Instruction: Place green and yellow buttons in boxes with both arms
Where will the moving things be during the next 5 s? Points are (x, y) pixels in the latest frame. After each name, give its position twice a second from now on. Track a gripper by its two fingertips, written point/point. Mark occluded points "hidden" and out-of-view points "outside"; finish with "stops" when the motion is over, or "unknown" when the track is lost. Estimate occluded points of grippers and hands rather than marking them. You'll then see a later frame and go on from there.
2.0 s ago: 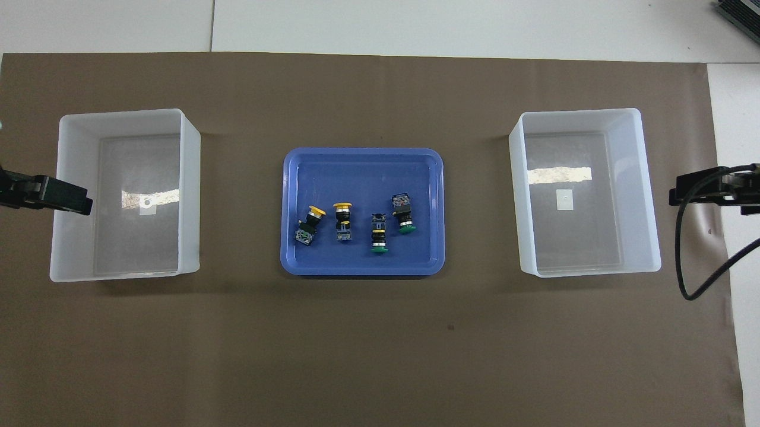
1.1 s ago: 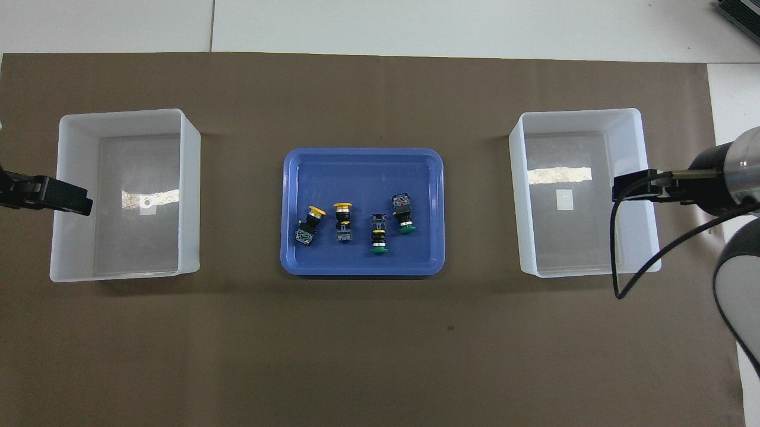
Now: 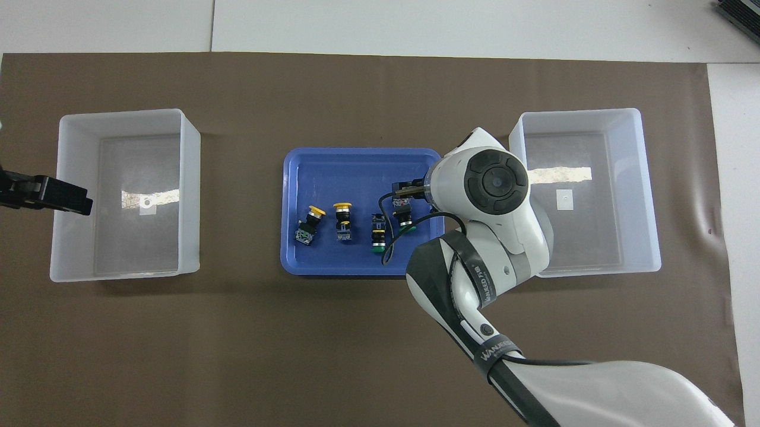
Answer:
yellow button: (310, 225) (310, 225) (310, 225) (310, 225) (310, 225) hidden hidden hidden hidden (160, 138) (131, 141)
green button: (404, 213) (404, 213) (404, 213) (418, 199) (514, 167) (578, 161) (579, 171) (578, 176) hidden (578, 176) (578, 176)
robot's left gripper: (83, 206)/(16, 201) (84, 206)/(17, 200) (125, 202)/(60, 191) (197, 207)/(140, 192) (275, 221)/(228, 206) (319, 228)/(277, 215) (333, 237)/(294, 225) (329, 237)/(305, 230) (299, 211)/(281, 208) (208, 157)/(187, 156) (132, 149)/(111, 148)
robot's right gripper: (453, 185)/(408, 189) (427, 200)/(394, 207) (419, 206)/(390, 214) (421, 198)/(402, 203) (514, 161)/(493, 165) (596, 154)/(576, 160) (588, 167)/(568, 172) (599, 149)/(555, 162) (518, 165)/(471, 169) (428, 195)/(385, 200) (404, 219)/(364, 226)

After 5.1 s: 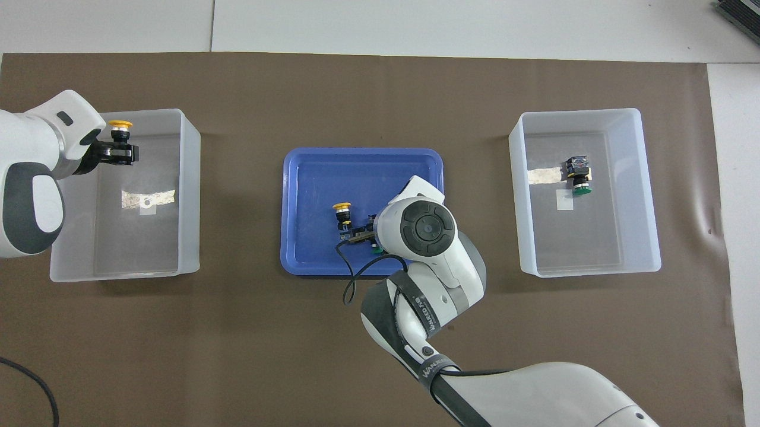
yellow button: (120, 142) (139, 155) (157, 156) (166, 155) (167, 154) hidden hidden (167, 154) (167, 154) hidden (167, 154)
yellow button: (343, 222) (343, 222) (343, 222) (343, 222) (343, 222) (343, 222) (343, 222) (343, 222) (318, 197) (266, 144) (177, 109)
green button: (379, 234) (387, 224) (504, 173) (564, 186) (562, 208) stops
robot's left gripper: (131, 152)/(111, 151) (149, 164)/(130, 163) (168, 166)/(150, 165) (176, 160)/(147, 158) (169, 147)/(125, 143) (207, 132)/(160, 132) (331, 180)/(287, 185) (372, 231)/(330, 232) (354, 231)/(340, 232) (296, 158)/(280, 162) (192, 125)/(175, 127)
robot's right gripper: (402, 224)/(365, 231) (397, 214)/(383, 217) (507, 160)/(491, 164) (577, 178)/(564, 185) (569, 200)/(552, 211) (591, 172)/(551, 187) (635, 159)/(584, 162) (718, 172)/(656, 168) outside/(697, 200) (759, 210)/(692, 200) (758, 211)/(690, 201)

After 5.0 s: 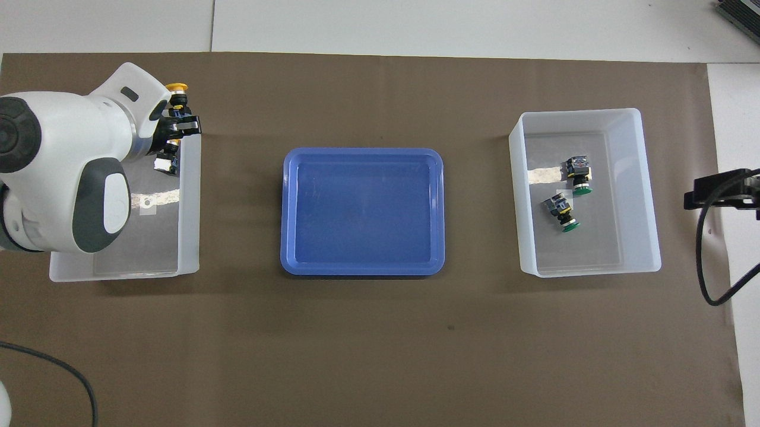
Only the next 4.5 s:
yellow button: (178, 109) (105, 122) (118, 151) (132, 148) (140, 151) stops
robot's left gripper: (194, 125)/(177, 128) (114, 139)/(96, 139) (124, 169)/(108, 167) (139, 164)/(123, 162) (147, 156)/(111, 151) (138, 147)/(91, 141) (149, 160)/(97, 154) (131, 178)/(73, 172) (108, 165)/(46, 158) (129, 179)/(65, 175)

